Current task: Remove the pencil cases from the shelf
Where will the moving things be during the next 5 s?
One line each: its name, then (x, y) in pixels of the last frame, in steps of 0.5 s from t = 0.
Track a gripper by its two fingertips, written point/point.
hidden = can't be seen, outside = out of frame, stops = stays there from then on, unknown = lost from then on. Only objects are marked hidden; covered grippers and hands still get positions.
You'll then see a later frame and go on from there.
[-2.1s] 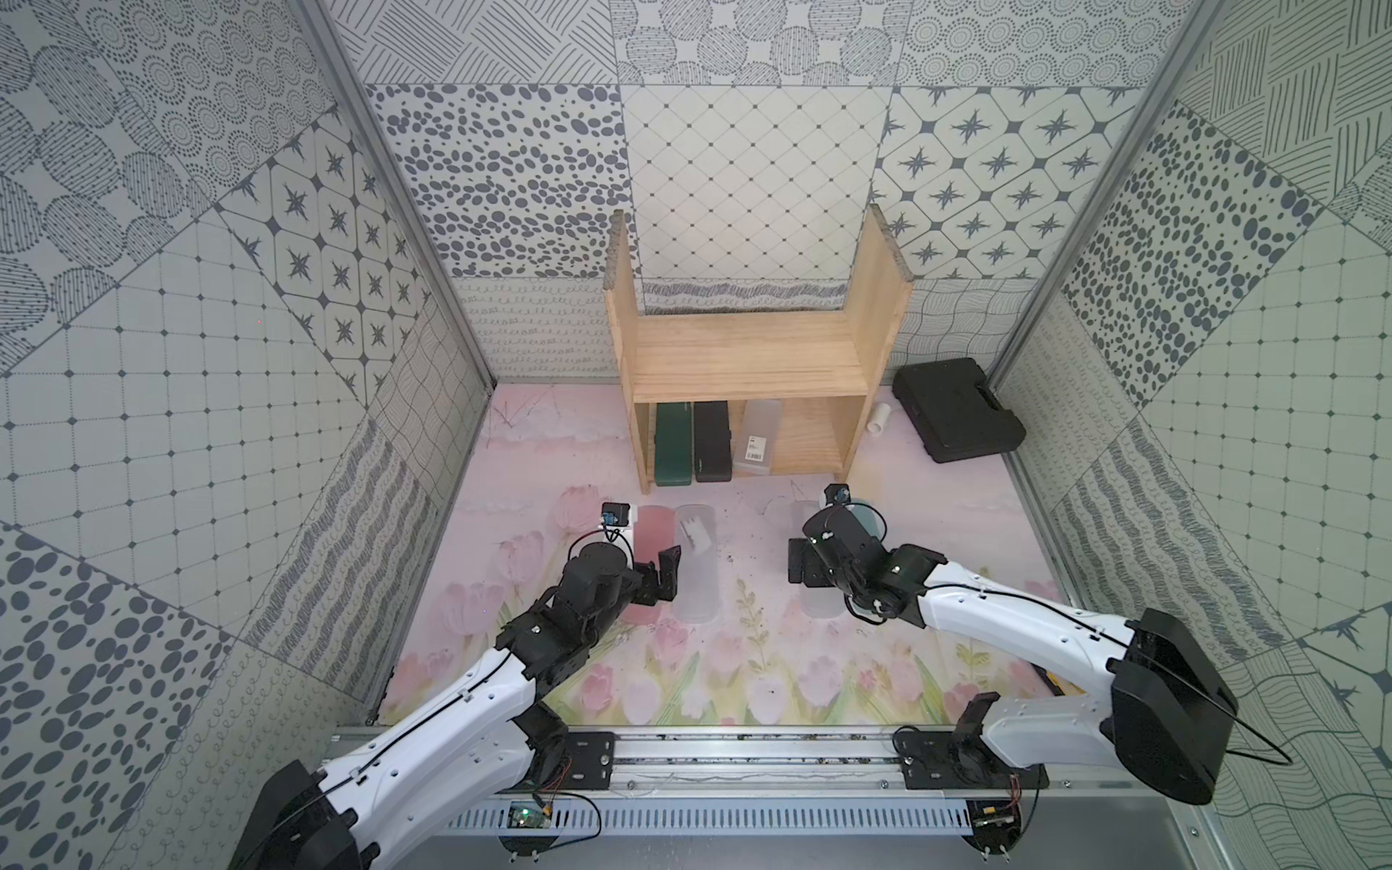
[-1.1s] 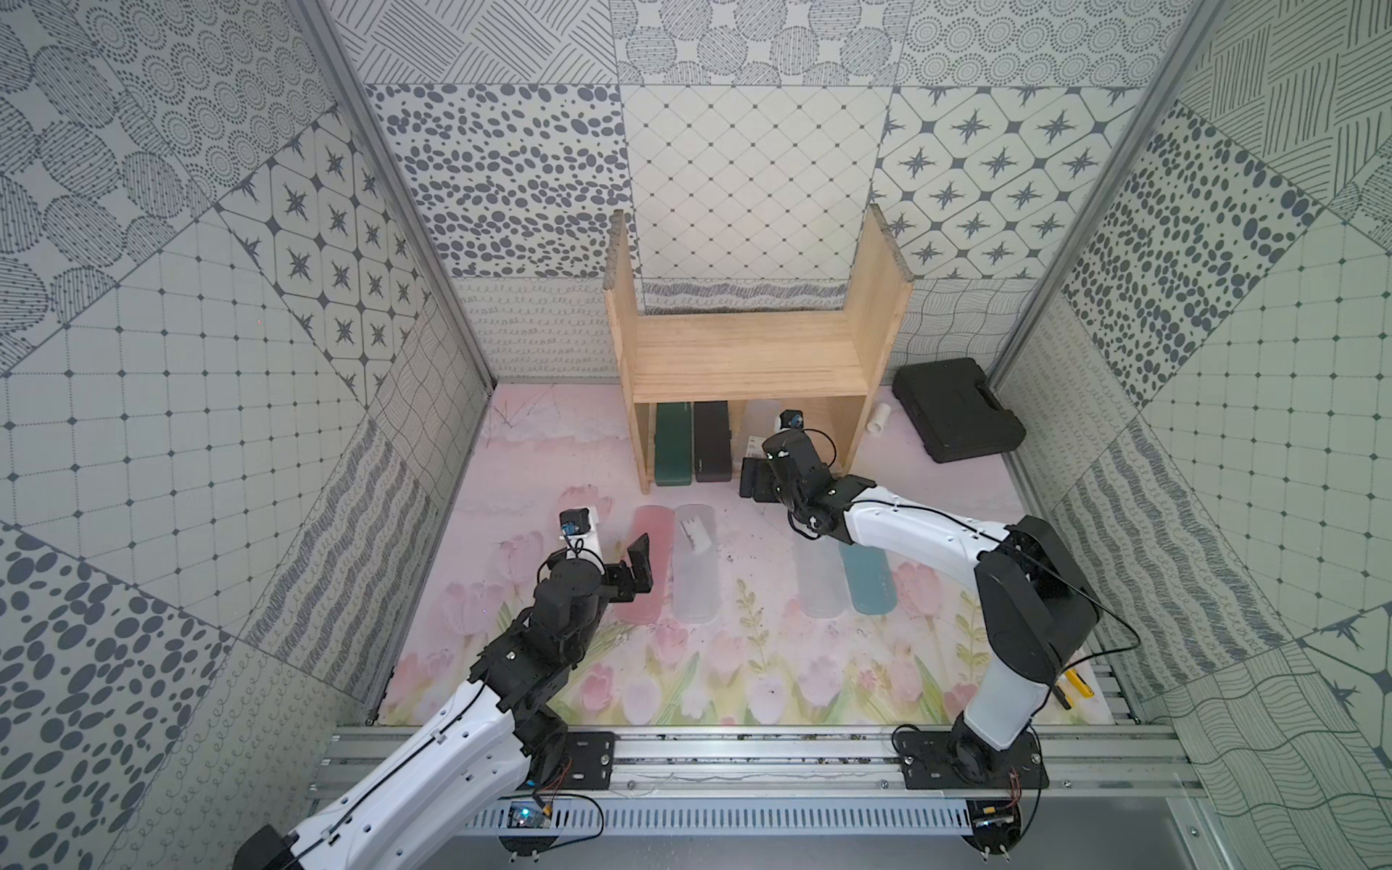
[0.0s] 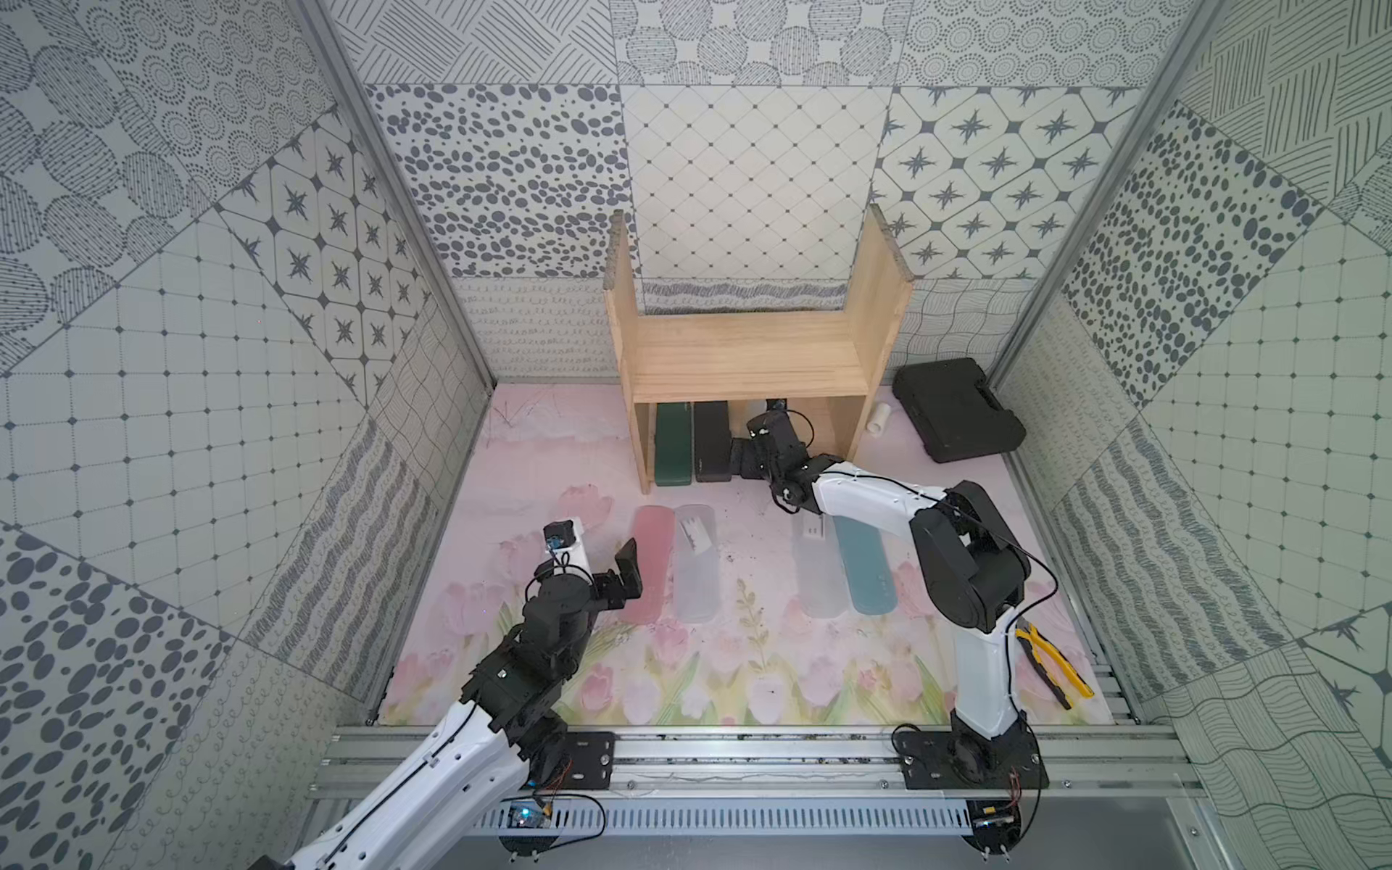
clear rectangular pencil case: (757, 435) (757, 435) (757, 435) (757, 435) (759, 437) (763, 470) (770, 529) (775, 552) (786, 556) (798, 555) (809, 553)
teal pencil case: (863, 557) (863, 557) (863, 557) (863, 557) (863, 557) (863, 557) (863, 557) (863, 557) (871, 556) (880, 555) (894, 555)
clear rounded pencil case: (820, 559) (820, 559) (820, 559) (820, 559) (820, 559) (820, 559) (820, 559) (820, 559) (828, 558) (839, 557) (852, 556)
robot's right gripper: (734, 448)/(779, 450) (743, 454)/(788, 454) (744, 448)/(785, 445) (745, 448)/(780, 445) (751, 457)/(787, 454) (756, 500)/(794, 493) (763, 561)/(803, 554) (758, 583)/(799, 581) (757, 585)/(798, 588) (776, 584)/(816, 586) (790, 580)/(830, 581)

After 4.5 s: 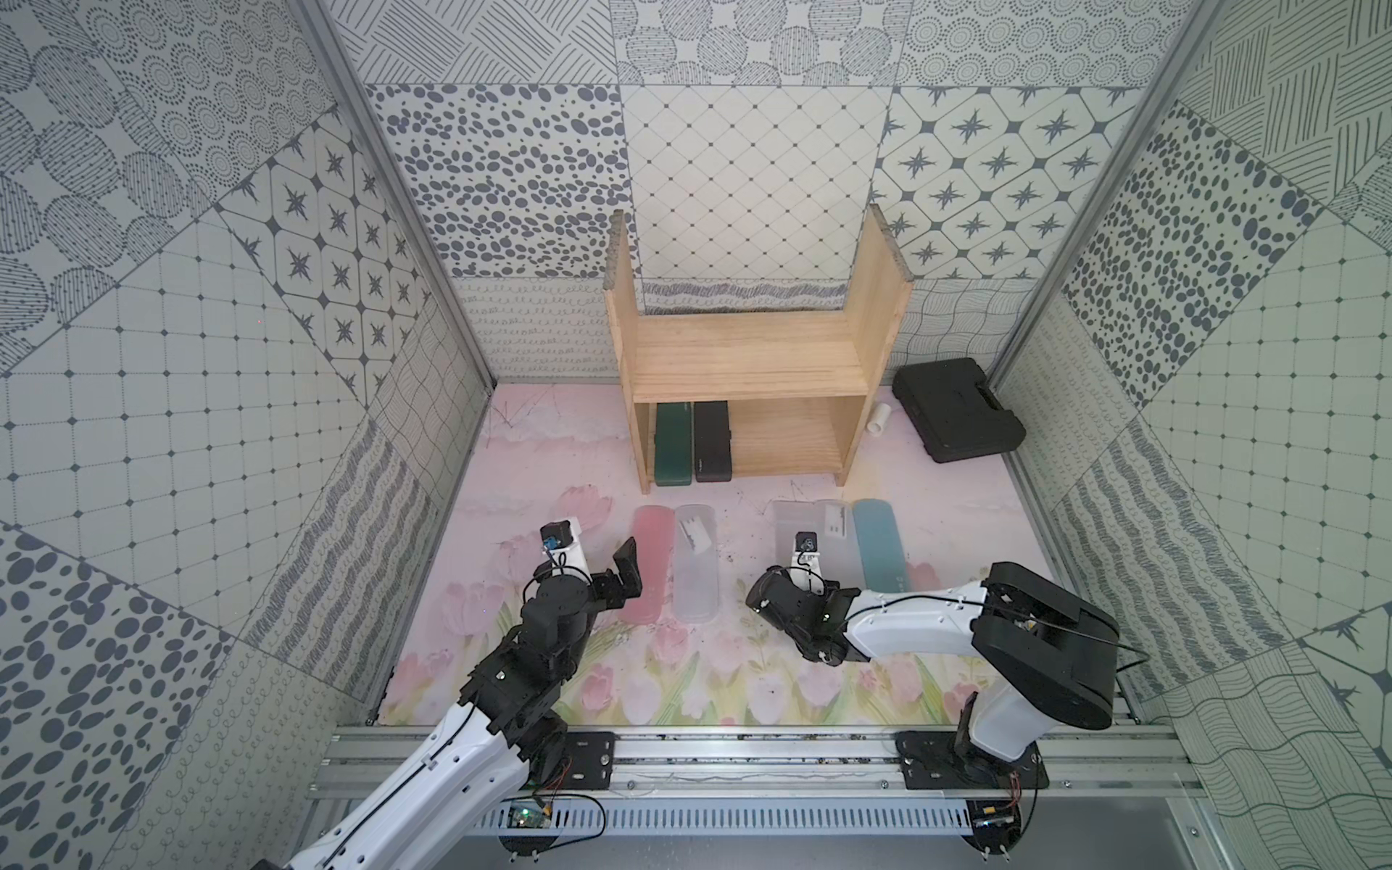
robot's left gripper: (576, 548)/(632, 540) (577, 548)/(632, 541) (578, 548)/(633, 541) (581, 544)/(636, 538) (617, 506)/(671, 503) (676, 481)/(729, 480) (702, 472)/(754, 473) (696, 471)/(747, 472) (694, 468)/(745, 468) (701, 469)/(752, 470) (707, 469)/(757, 470)
robot's right gripper: (777, 584)/(817, 586) (790, 580)/(830, 580) (801, 580)/(841, 580) (788, 582)/(839, 579) (811, 524)/(864, 524) (836, 519)/(892, 514) stops

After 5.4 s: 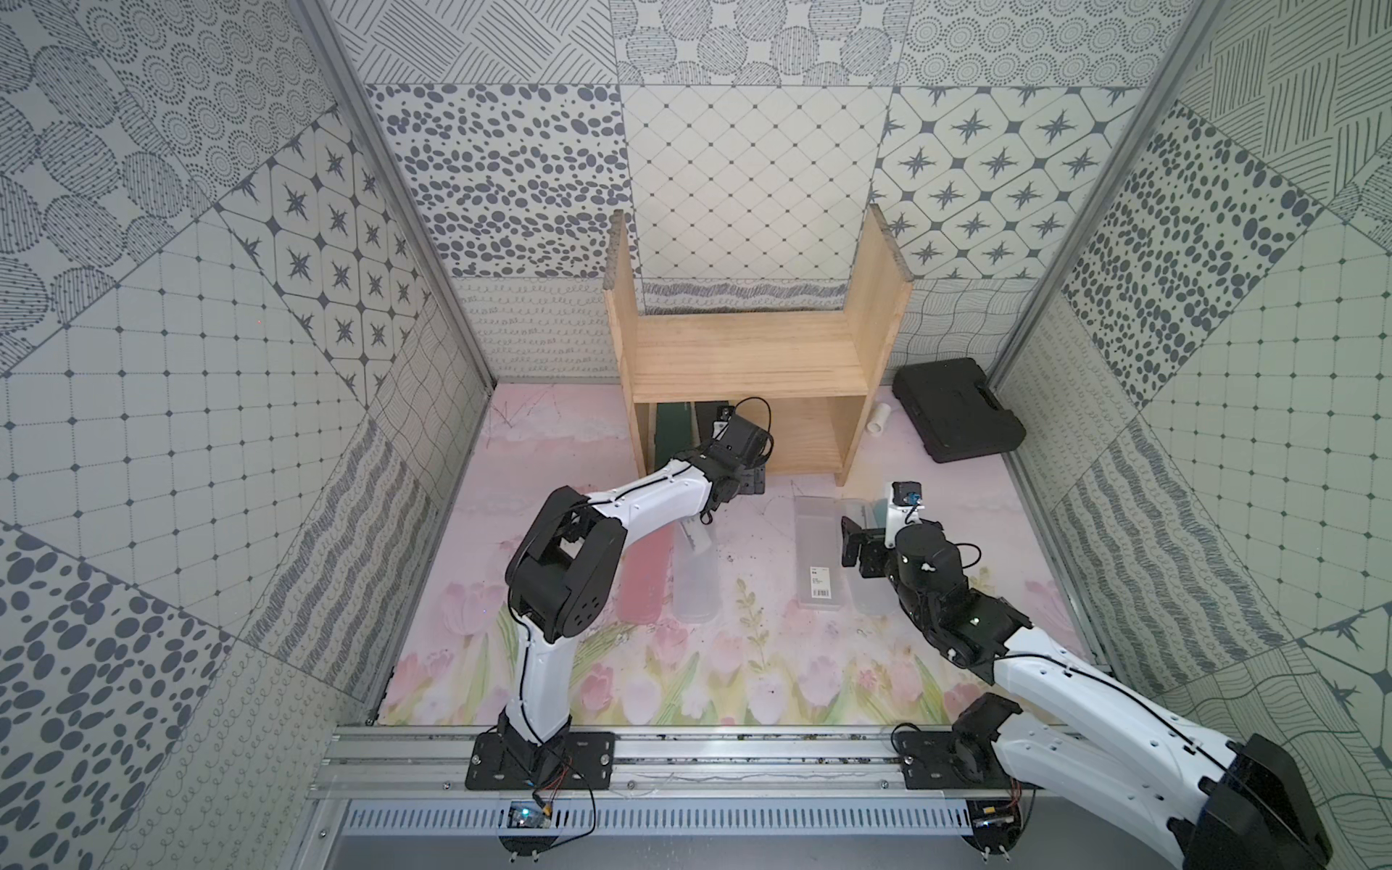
black pencil case: (713, 439) (716, 439) (722, 449) (728, 476) (745, 510) (754, 534) (766, 557) (784, 560) stops
robot's left gripper: (707, 469)/(754, 471) (707, 466)/(747, 466) (706, 470)/(743, 471) (705, 504)/(745, 507) (724, 553)/(766, 560) (733, 585)/(775, 591) (747, 592)/(788, 597) (769, 598)/(810, 602) (767, 597)/(820, 601) (747, 570)/(805, 573) (689, 510)/(745, 507)
robot's right gripper: (844, 520)/(899, 517) (844, 520)/(899, 516) (844, 520)/(899, 517) (846, 519)/(902, 516) (854, 516)/(911, 516) (867, 512)/(925, 516) (887, 511)/(947, 521) (899, 510)/(959, 524) (900, 510)/(960, 524) (895, 512)/(954, 523) (842, 534)/(895, 528)

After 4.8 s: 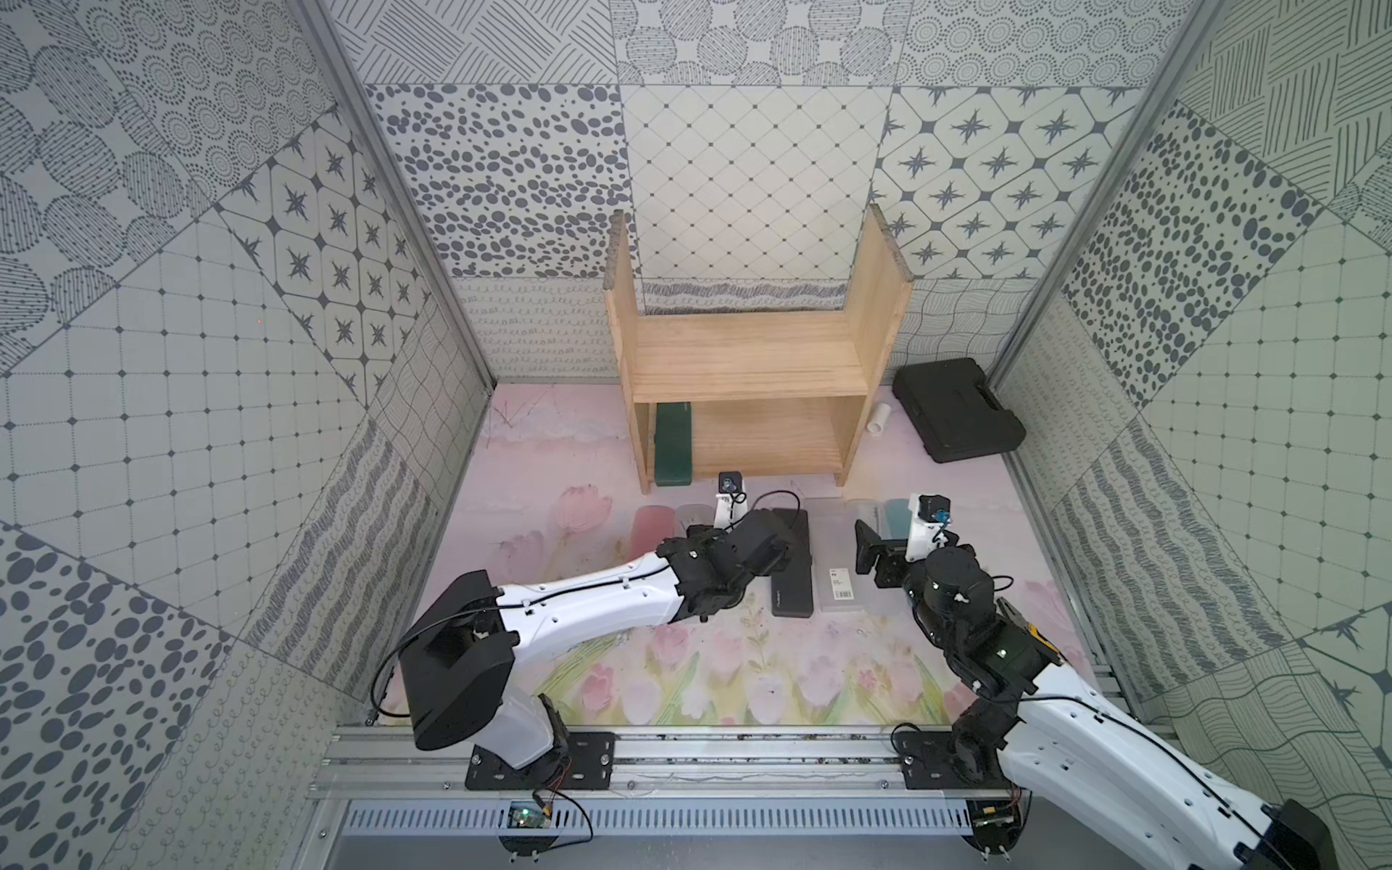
dark green pencil case: (674, 442) (674, 442) (674, 442) (674, 442) (674, 442) (678, 442) (683, 446) (698, 468) (724, 509) (736, 540) (737, 553)
robot's left gripper: (716, 531)/(774, 531) (652, 492)/(706, 485) (649, 481)/(697, 477) (657, 478)/(703, 478) (659, 471)/(702, 472) (665, 464)/(705, 465) (665, 465)/(702, 466) (679, 491)/(719, 494) (706, 542)/(749, 548) (717, 573)/(759, 577) (718, 585)/(759, 587)

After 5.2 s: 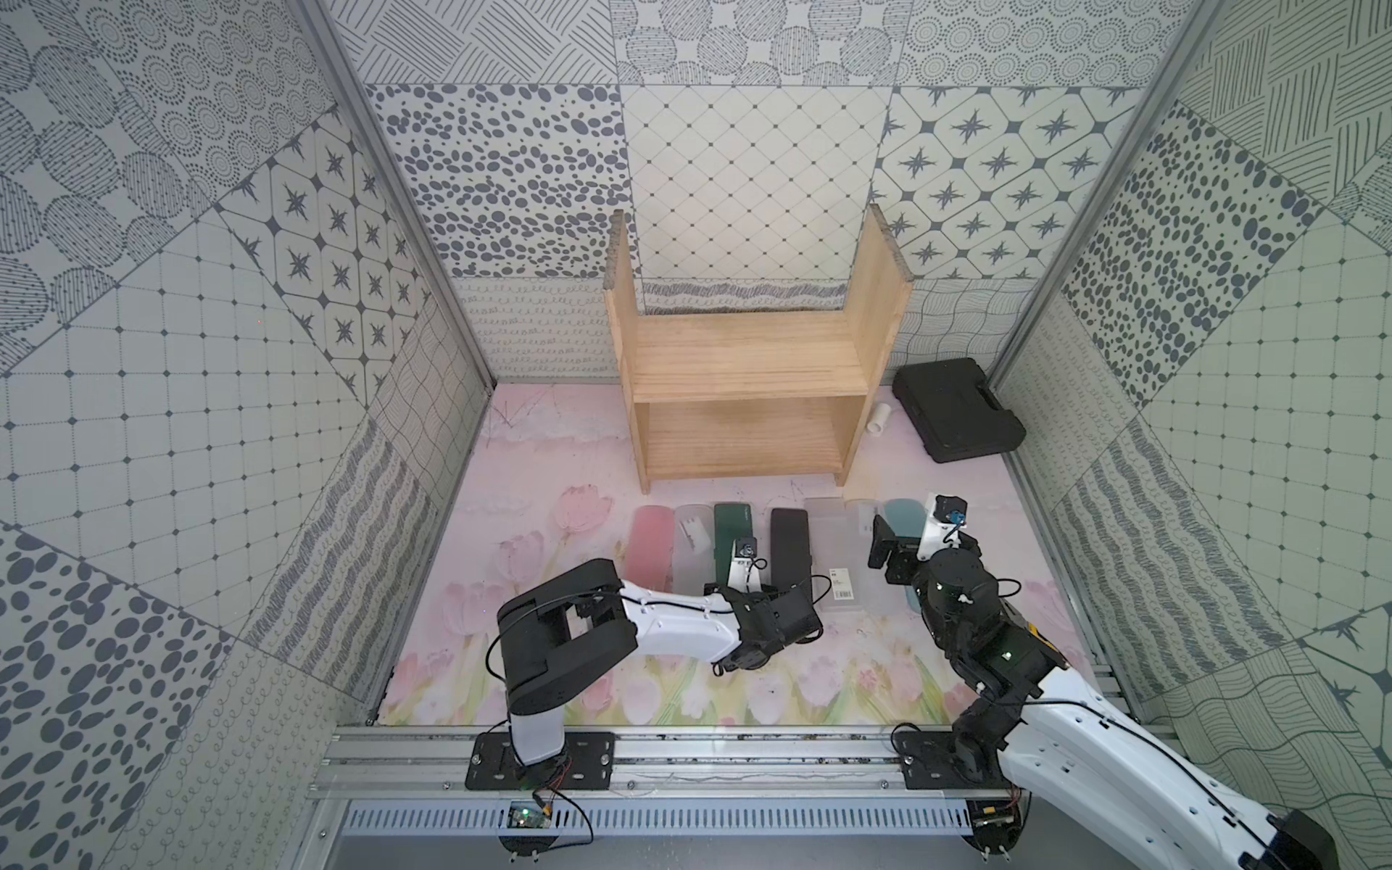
clear rectangular pencil case: (835, 552) (835, 552) (835, 552) (835, 552) (835, 552) (835, 552) (818, 553) (800, 554) stops
black pencil case: (792, 561) (792, 561) (792, 561) (792, 561) (792, 561) (792, 561) (774, 563) (757, 565) stops
teal pencil case: (918, 555) (918, 555) (918, 555) (918, 555) (918, 555) (918, 555) (901, 556) (883, 557) stops
clear rounded pencil case: (877, 555) (877, 555) (877, 555) (877, 555) (877, 555) (877, 555) (859, 556) (842, 557) stops
robot's left gripper: (718, 588)/(759, 589) (722, 586)/(769, 587) (721, 564)/(778, 564) (657, 534)/(715, 530) (618, 545)/(674, 539) (602, 553)/(658, 544) (597, 554)/(653, 544) (593, 557)/(649, 547) (591, 542)/(648, 538) (557, 513)/(612, 508) (571, 515)/(622, 515)
robot's right gripper: (877, 518)/(935, 522) (877, 518)/(935, 522) (895, 512)/(951, 526) (920, 523)/(962, 554) (914, 508)/(950, 540) (901, 514)/(934, 546) (878, 517)/(911, 546) (863, 519)/(896, 547) (893, 501)/(933, 527) (914, 490)/(965, 503) (912, 485)/(965, 492)

